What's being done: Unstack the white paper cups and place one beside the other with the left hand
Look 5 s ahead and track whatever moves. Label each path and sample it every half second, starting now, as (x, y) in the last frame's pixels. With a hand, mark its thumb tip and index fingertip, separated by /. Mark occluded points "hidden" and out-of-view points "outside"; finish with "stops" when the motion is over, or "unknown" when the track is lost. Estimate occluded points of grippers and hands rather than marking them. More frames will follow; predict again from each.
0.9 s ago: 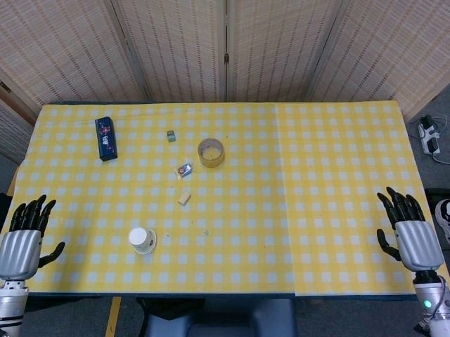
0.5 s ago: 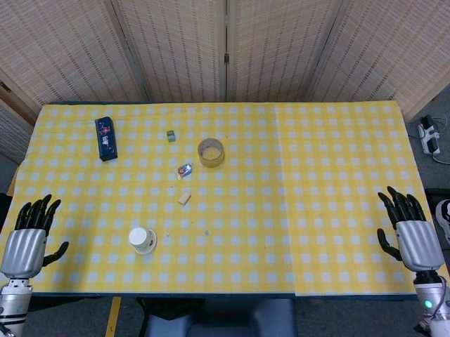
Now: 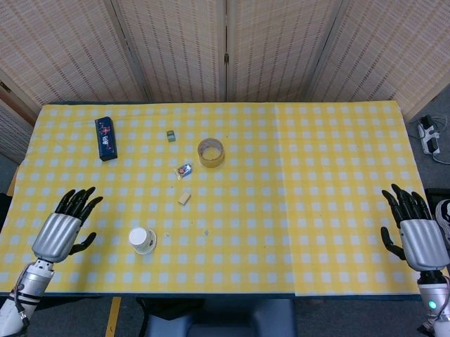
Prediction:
white paper cup: (143, 240) (143, 240) (143, 240) (143, 240) (143, 240) (143, 240) (144, 237) (140, 226) (131, 217) (115, 223) (117, 230)
white paper cup: (143, 242) (143, 242) (143, 242) (143, 242) (144, 241) (144, 241) (145, 238) (148, 233) stops
left robot hand: (94, 234)/(101, 198) (122, 242)/(139, 213) (127, 249)/(145, 220) (128, 249)/(144, 224) (130, 246)/(145, 225) (130, 245)/(144, 226) (130, 243)/(144, 224) (126, 232)/(139, 213) (117, 224)/(129, 202) (102, 230)/(112, 209) (106, 237)/(116, 217)

